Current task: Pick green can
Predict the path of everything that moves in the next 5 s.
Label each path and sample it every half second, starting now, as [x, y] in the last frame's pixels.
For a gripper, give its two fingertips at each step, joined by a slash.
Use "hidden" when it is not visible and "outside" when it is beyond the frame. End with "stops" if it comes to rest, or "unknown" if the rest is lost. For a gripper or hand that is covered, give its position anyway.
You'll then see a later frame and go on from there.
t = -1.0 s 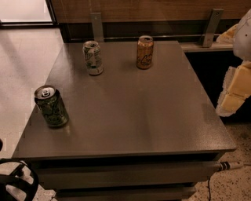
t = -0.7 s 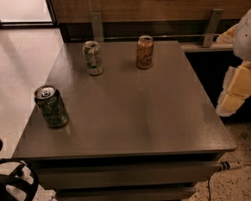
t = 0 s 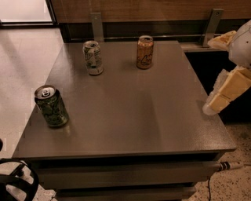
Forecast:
robot gripper: [206, 111]/[209, 43] [173, 112]/[181, 48] [150, 112]/[161, 49] [137, 111]/[149, 49] [130, 109]/[144, 52] [116, 113]/[130, 60] [101, 118]/[115, 66] [85, 124]/[98, 70] [69, 128]/[81, 73] [56, 130]/[68, 82] [48, 125]/[58, 90]

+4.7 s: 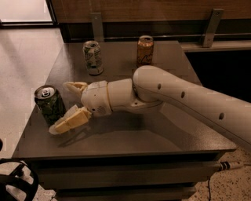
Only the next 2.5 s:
green can: [51, 106] [50, 108] [49, 109] [47, 110] [49, 105] [49, 92]
robot gripper: [52, 131]/[64, 84] [47, 122]/[55, 92] [44, 119]/[51, 96] [42, 120]/[50, 97] [44, 115]/[51, 92] [45, 103]/[52, 78]

